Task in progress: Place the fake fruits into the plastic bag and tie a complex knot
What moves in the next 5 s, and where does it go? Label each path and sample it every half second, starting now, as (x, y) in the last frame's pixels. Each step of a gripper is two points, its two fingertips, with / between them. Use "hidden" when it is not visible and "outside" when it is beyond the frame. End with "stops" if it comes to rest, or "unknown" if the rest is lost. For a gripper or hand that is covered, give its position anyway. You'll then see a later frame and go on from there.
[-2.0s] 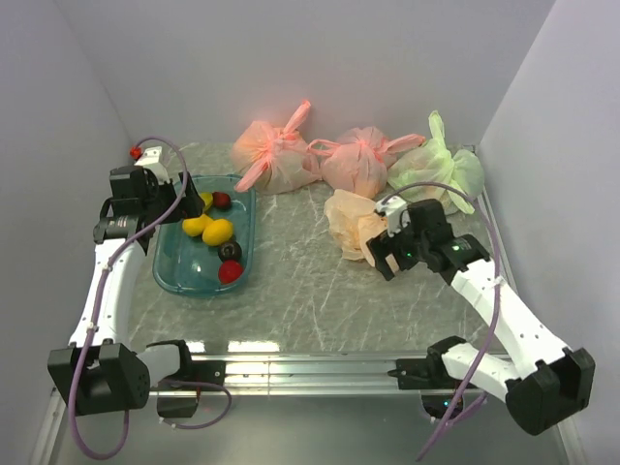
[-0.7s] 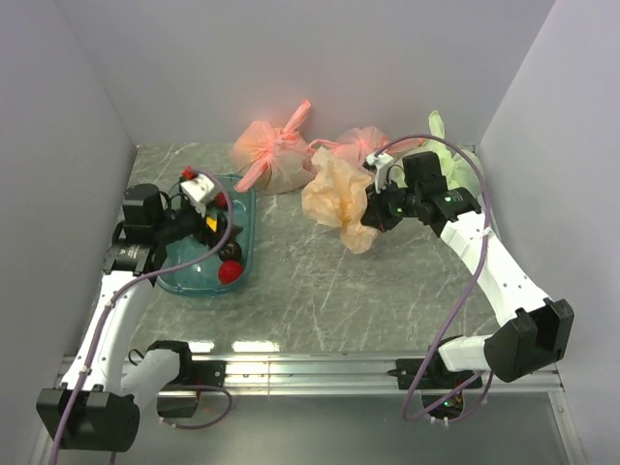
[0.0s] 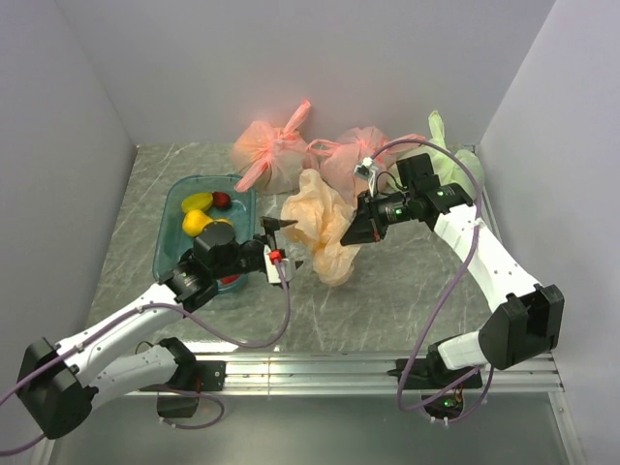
pale orange plastic bag: (322, 225) (325, 237) (320, 234) (323, 241) (309, 235) (308, 222) (316, 217) (319, 218) (319, 224) (320, 232) (321, 231)
robot's left gripper: (296, 222)/(302, 260) (298, 229)/(298, 229) (267, 256)/(267, 256) (295, 240)/(295, 240) (292, 187)/(292, 187) (281, 178)/(281, 178) (282, 178)/(282, 178) (280, 190)/(280, 190) (260, 196)/(260, 196) (252, 181)/(269, 195) (313, 220)/(313, 258)
robot's right gripper: (341, 241)/(341, 241) (340, 250)/(340, 250) (374, 220)/(374, 220) (368, 221)/(382, 221) (375, 227)/(398, 209) (345, 248)/(366, 217) (306, 271)/(311, 238) (335, 220)/(335, 220) (399, 191)/(399, 191) (379, 201)/(379, 201) (374, 205)/(374, 205)

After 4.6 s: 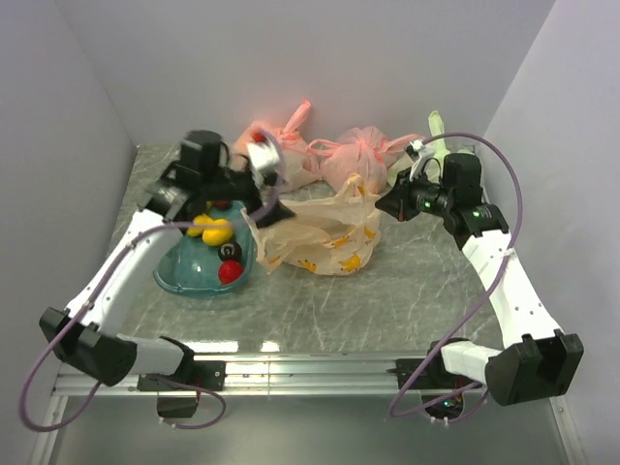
pale orange plastic bag: (320, 232) (321, 231) (323, 233) (326, 249) (329, 264) (326, 261) (324, 251) (322, 240) (320, 234) stops
robot's left gripper: (284, 183)/(295, 213) (316, 225)/(314, 260) (298, 262)/(298, 262) (286, 271)/(286, 271) (287, 271)/(287, 271) (286, 274)/(286, 274) (282, 255)/(268, 279) (260, 197)/(272, 231) (196, 190)/(223, 189) (207, 193)/(230, 191) (221, 200)/(242, 200)
robot's right gripper: (376, 203)/(376, 203) (373, 206)/(373, 206) (393, 202)/(393, 202) (385, 177)/(410, 163) (323, 232)/(333, 198) (321, 238)/(321, 238) (363, 211)/(363, 211) (360, 211)/(360, 211) (354, 207)/(354, 207) (350, 217)/(350, 217) (350, 218)/(350, 218)

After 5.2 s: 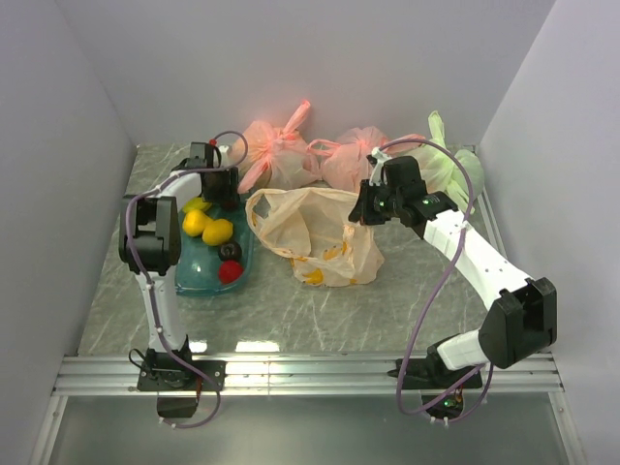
small dark red fruit: (228, 201) hidden (310, 212) (332, 236) stops
yellow-green fruit: (198, 202) (198, 202) hidden hidden (197, 203) (198, 202) (210, 191) (251, 186) (322, 226) (321, 255) hidden
robot's left gripper: (223, 201)/(240, 202) (232, 181)/(246, 182) (307, 206)/(317, 214) (292, 190)/(312, 205) (192, 186)/(221, 194) (190, 197)/(215, 210) (207, 209)/(223, 215) (252, 173)/(266, 186) (317, 223)/(326, 238) (264, 174)/(286, 196) (179, 213)/(203, 226)

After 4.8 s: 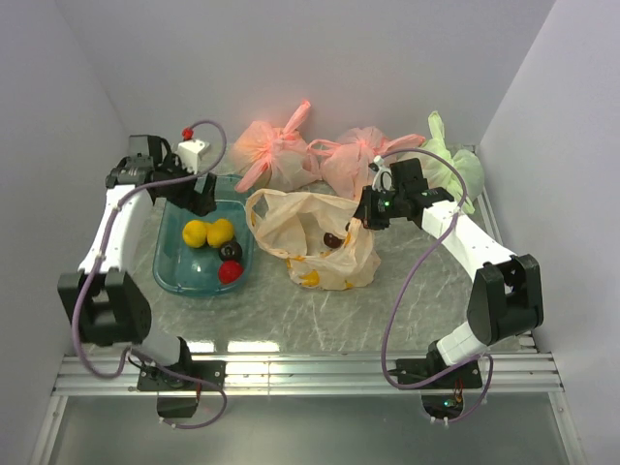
yellow pear: (197, 233) (195, 230) (193, 226) (252, 182) (323, 230) (312, 247) stops
yellow lemon: (220, 232) (225, 231) (229, 229) (233, 222) (233, 225) (229, 227) (229, 226) (228, 228) (227, 224) (265, 196) (321, 228)
robot's left gripper: (190, 193)/(216, 207) (182, 227)/(204, 241) (192, 232)/(209, 244) (241, 177)/(255, 198) (311, 224)/(318, 245) (300, 198)/(314, 224) (200, 194)/(228, 203) (217, 233)/(243, 232) (224, 227)/(244, 229) (230, 172)/(249, 180) (312, 230)/(325, 244)

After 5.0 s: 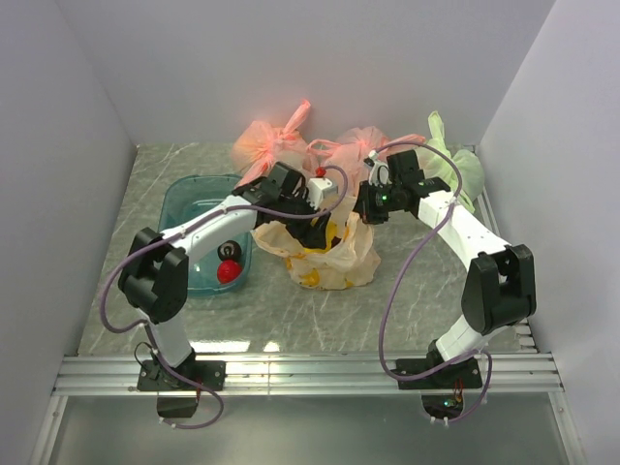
yellow lemon: (325, 232) (300, 243) (294, 246) stops
dark purple round fruit: (230, 252) (230, 252) (230, 252) (230, 252) (236, 246) (284, 218) hidden hidden hidden hidden hidden
robot's left gripper: (313, 232)/(325, 246) (283, 196)/(305, 215) (197, 232)/(222, 231) (214, 246)/(239, 246) (217, 255)/(236, 256) (261, 198)/(278, 210) (314, 241)/(333, 259) (241, 187)/(266, 207) (211, 266)/(233, 281) (215, 261)/(235, 274) (213, 269)/(230, 280)

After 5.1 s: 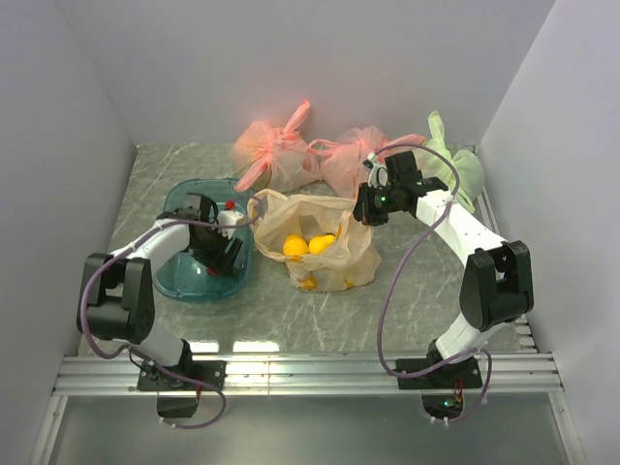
teal plastic tray: (204, 239) (204, 239) (204, 239) (205, 239) (201, 236) (164, 219) (146, 222) (166, 219) stops
bright red apple: (219, 265) (274, 252) (310, 250) (310, 253) (310, 253) (310, 253) (310, 253) (310, 253) (310, 253) (310, 254) (309, 247)
robot's left gripper: (213, 263)/(230, 274) (286, 209)/(298, 226) (305, 220)/(322, 239) (233, 199)/(257, 208) (235, 259)/(254, 263) (199, 242)/(204, 242) (199, 208)/(224, 217) (313, 193)/(316, 226) (342, 211)/(338, 246) (346, 236)/(346, 236) (355, 215)/(355, 215)
robot's right gripper: (348, 226)/(348, 226) (347, 226)/(347, 226) (346, 225)/(346, 225) (345, 223)/(345, 223) (345, 224)/(345, 224) (345, 225)/(345, 225) (344, 226)/(344, 226) (335, 224)/(335, 224) (329, 228)/(329, 228) (327, 219)/(346, 216) (364, 212)/(384, 179)

